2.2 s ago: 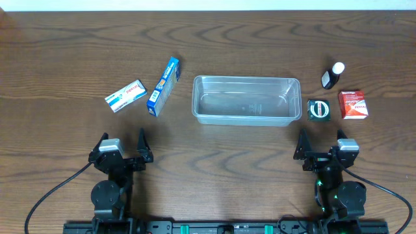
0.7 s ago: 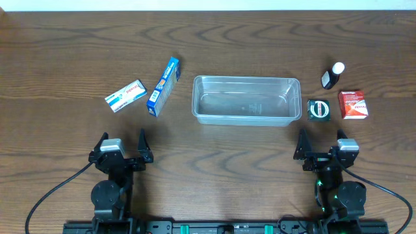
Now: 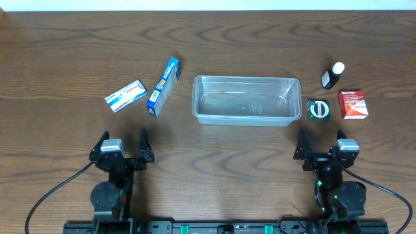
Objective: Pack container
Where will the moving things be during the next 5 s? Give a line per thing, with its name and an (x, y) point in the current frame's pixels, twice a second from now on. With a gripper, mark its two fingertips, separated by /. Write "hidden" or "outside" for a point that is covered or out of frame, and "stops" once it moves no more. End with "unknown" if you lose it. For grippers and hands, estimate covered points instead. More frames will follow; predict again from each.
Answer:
blue Kool Fever box: (164, 86) (164, 86) (164, 86) (164, 86) (164, 86) (164, 86) (163, 86) (167, 83) (209, 77) (236, 88) (237, 91)
robot's left gripper: (108, 132)/(143, 131) (109, 112)/(149, 119) (128, 60)/(166, 66) (146, 62)/(176, 68) (147, 73)/(172, 80) (150, 77)/(167, 81) (154, 88)/(165, 91) (154, 78)/(159, 79) (193, 70)/(196, 74) (231, 90)/(231, 95) (234, 85)/(235, 90)

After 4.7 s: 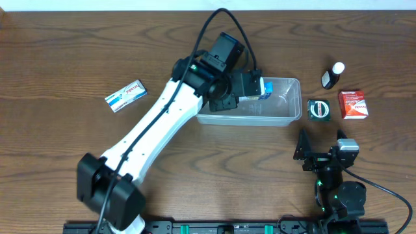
blue Kool Fever box: (240, 91) (235, 90) (229, 90) (226, 90) (226, 90) (226, 90) (226, 90) (227, 100) stops
robot's left gripper: (234, 90)/(235, 95) (228, 85)/(229, 90) (223, 86)/(223, 91) (223, 79)/(225, 95) (223, 73)/(226, 91) (232, 75)/(233, 75) (232, 75)/(232, 76) (225, 87)/(225, 87) (233, 71)/(234, 71) (182, 69)/(182, 69) (104, 74)/(105, 74)

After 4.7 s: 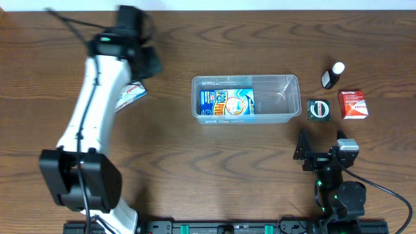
robot's left gripper: (146, 70)/(147, 70) (99, 85)/(100, 84) (87, 99)/(112, 80) (101, 127)/(113, 99) (115, 112)/(111, 83) (120, 107)/(113, 79) (123, 110)/(116, 83) (123, 104)/(118, 88) (122, 99)/(120, 85) (121, 99)/(121, 85) (120, 99)/(121, 81)

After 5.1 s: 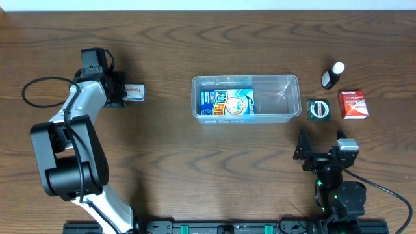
white Panadol box: (124, 92) (125, 92) (126, 91) (125, 86) (155, 65) (204, 60) (231, 73) (233, 79) (231, 82) (228, 86) (224, 90)
robot's left gripper: (120, 97)/(121, 79) (124, 98)/(126, 81) (126, 99)/(127, 87) (121, 89)/(126, 81) (129, 61)/(137, 56) (205, 59)/(213, 66) (229, 68)/(236, 77) (231, 71)/(235, 81) (230, 81)/(234, 90) (224, 84)/(227, 94) (221, 85)/(223, 95)

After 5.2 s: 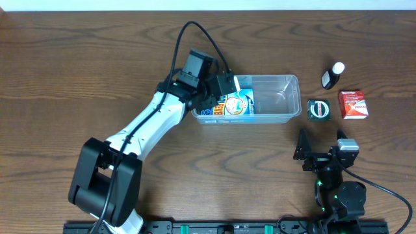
robot's left gripper: (216, 83)/(218, 92) (213, 79)/(218, 100) (219, 77)/(220, 78) (226, 85)/(227, 86) (219, 88)/(220, 88) (220, 82)/(220, 82) (192, 56)/(192, 56) (87, 86)/(124, 79) stops
robot's right gripper: (303, 130)/(337, 130) (303, 130)/(337, 130) (303, 130)/(337, 130) (303, 130)/(337, 130) (303, 130)/(337, 130) (303, 130)/(337, 130) (303, 130)/(337, 130) (303, 130)/(337, 130) (303, 130)/(337, 130) (314, 128)/(353, 129) (341, 98)/(384, 97)

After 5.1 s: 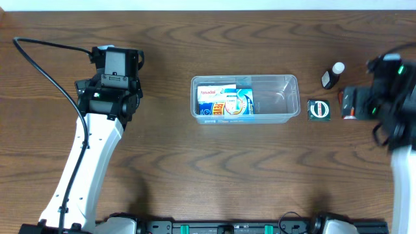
red medicine box: (353, 105) (353, 105) (353, 105) (353, 105) (353, 105) (354, 105) (361, 96) (370, 81) (380, 67) (286, 69) (266, 92)
robot's right gripper: (347, 91)/(388, 91) (363, 90)/(399, 96) (354, 98)/(385, 102) (349, 97)/(378, 97) (337, 104)/(365, 102) (340, 106)/(364, 106) (344, 106)/(363, 108) (354, 94)/(372, 97) (364, 62)/(385, 69) (271, 71)/(290, 71) (255, 94)/(272, 93)

